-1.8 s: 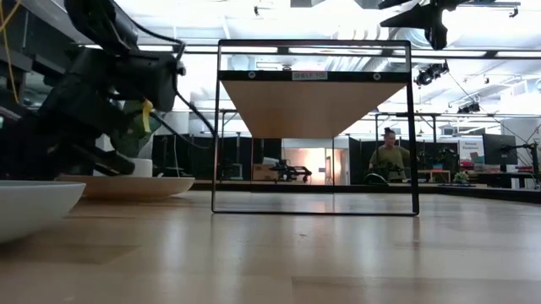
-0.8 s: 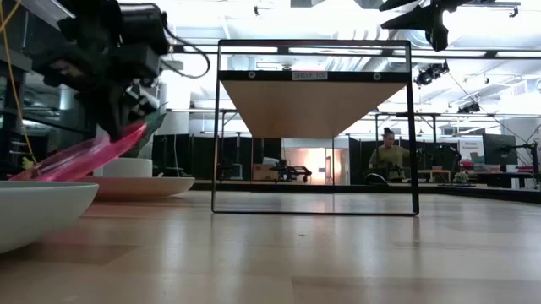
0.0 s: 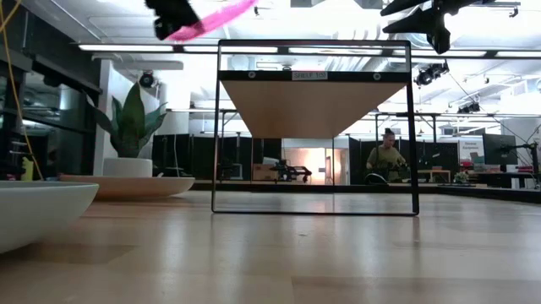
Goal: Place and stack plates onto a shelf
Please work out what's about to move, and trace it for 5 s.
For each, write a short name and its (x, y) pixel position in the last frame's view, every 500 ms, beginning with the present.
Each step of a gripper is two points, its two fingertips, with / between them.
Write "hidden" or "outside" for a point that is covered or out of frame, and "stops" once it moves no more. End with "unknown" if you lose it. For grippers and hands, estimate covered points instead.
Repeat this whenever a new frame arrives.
pink translucent plate: (213, 20) (243, 33) (274, 46) (304, 59) (303, 68) (303, 75) stops
tan plate: (127, 187) (127, 187) (127, 187) (127, 187) (127, 187) (127, 187) (127, 187) (127, 187) (127, 187) (131, 182) (142, 167)
robot's left gripper: (201, 28)/(201, 28) (271, 47)/(271, 47) (279, 54)/(279, 54) (271, 60)/(271, 60) (271, 60)/(271, 59) (270, 61)/(273, 57) (261, 34)/(264, 26) (201, 38)/(200, 28) (136, 149)/(128, 148) (123, 194)/(116, 199) (133, 163)/(133, 163)
robot's right gripper: (381, 17)/(383, 30) (381, 17)/(384, 31) (381, 27)/(383, 39) (380, 29)/(383, 41) (380, 29)/(383, 41) (380, 29)/(383, 41) (380, 29)/(384, 42) (374, 40)/(378, 52) (371, 45)/(376, 57) (372, 46)/(376, 57) (374, 42)/(378, 54)

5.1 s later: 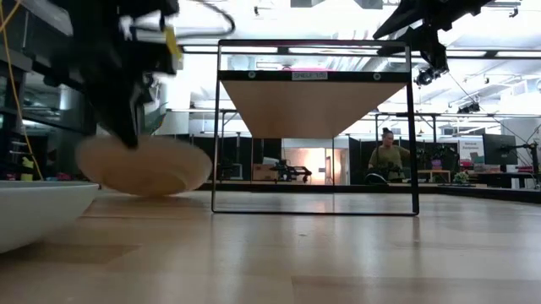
tan plate: (144, 165) (198, 79) hidden hidden hidden hidden hidden hidden hidden hidden hidden
robot's left gripper: (134, 147)/(134, 147) (191, 27)/(191, 27) (278, 63)/(278, 63) (292, 95)/(292, 95) (302, 81)/(302, 81) outside outside stops
robot's right gripper: (374, 41)/(378, 53) (368, 22)/(372, 36) outside outside outside outside (517, 67)/(521, 85) outside outside outside outside

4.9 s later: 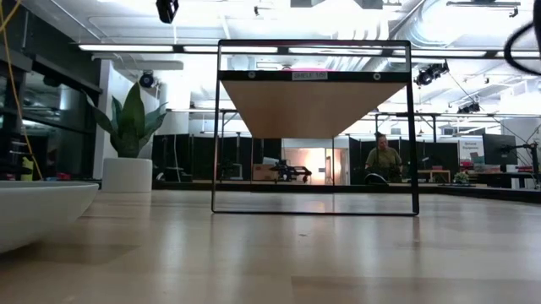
pink translucent plate: (303, 76) (303, 76) (303, 76) (303, 76) (303, 76) (314, 72) (309, 73) stops
robot's right gripper: outside outside (368, 12)/(368, 12) (354, 68)/(354, 68) (350, 82)/(350, 82) (347, 73)/(355, 86) (351, 46)/(359, 66) outside/(333, 2) stops

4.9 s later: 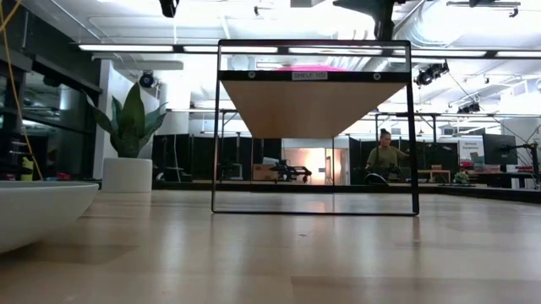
white plate: (24, 214) (24, 214) (24, 214) (24, 214) (24, 214) (31, 190) (75, 123) (139, 227) (134, 227) (105, 207) (76, 187)
robot's left gripper: outside outside outside outside (86, 79)/(55, 56) (29, 173)/outside (27, 212)/outside (18, 207)/outside (95, 121)/(90, 118) (112, 178)/(112, 178) (13, 202)/(13, 202)
robot's right gripper: outside/(333, 2) outside/(334, 7) outside/(334, 8) outside/(334, 10) outside/(335, 14) outside/(337, 21) (337, 5)/(339, 28) (337, 7)/(339, 29) (338, 8)/(340, 30) (339, 14)/(342, 36) (340, 16)/(343, 38)

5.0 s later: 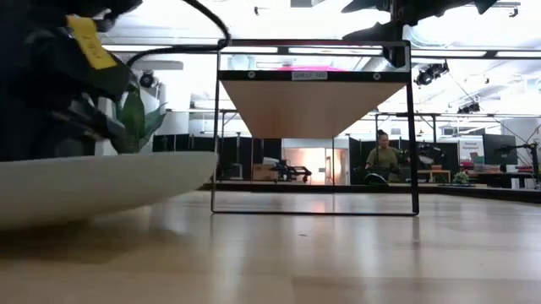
white plate: (76, 187) (60, 204) (59, 204) (59, 204) (59, 204) (59, 204) (108, 111) (156, 19) (270, 25) hidden hidden
robot's left gripper: (13, 202)/(13, 202) (24, 140)/(24, 140) (63, 164)/(56, 158) (84, 177)/(82, 169) (77, 182)/(77, 174) (66, 205)/(62, 198) (65, 173)/(65, 173) (127, 29)/(127, 29) (235, 48)/(235, 47) (260, 90)/(260, 90) (263, 94)/(265, 92)
robot's right gripper: (340, 16)/(343, 38) (340, 17)/(343, 38) (341, 21)/(344, 42) (341, 21)/(344, 42) (342, 28)/(346, 48) (342, 29)/(346, 48) (342, 30)/(346, 49) (342, 31)/(347, 50) (340, 25)/(344, 46) stops

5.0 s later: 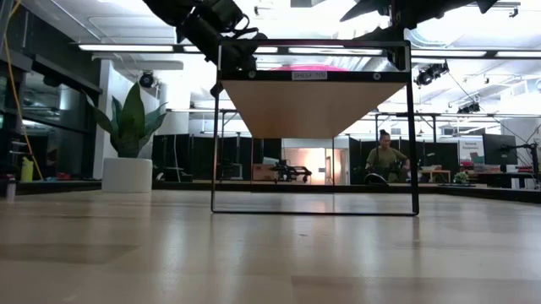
robot's left gripper: (263, 94)/(265, 92) (259, 85)/(266, 77) (250, 22)/(254, 10) outside outside (147, 13)/(147, 13) (144, 16)/(144, 16) (144, 16)/(144, 16) (144, 16)/(144, 16) (144, 16)/(144, 16) (129, 47)/(129, 47)
robot's right gripper: (339, 24)/(343, 44) (339, 24)/(343, 44) (335, 12)/(339, 33) (334, 8)/(337, 28) (335, 6)/(337, 27) outside/(337, 20) (378, 25)/(378, 27) (419, 45)/(419, 45) (425, 86)/(425, 86) (431, 109)/(431, 109) (431, 110)/(431, 110)

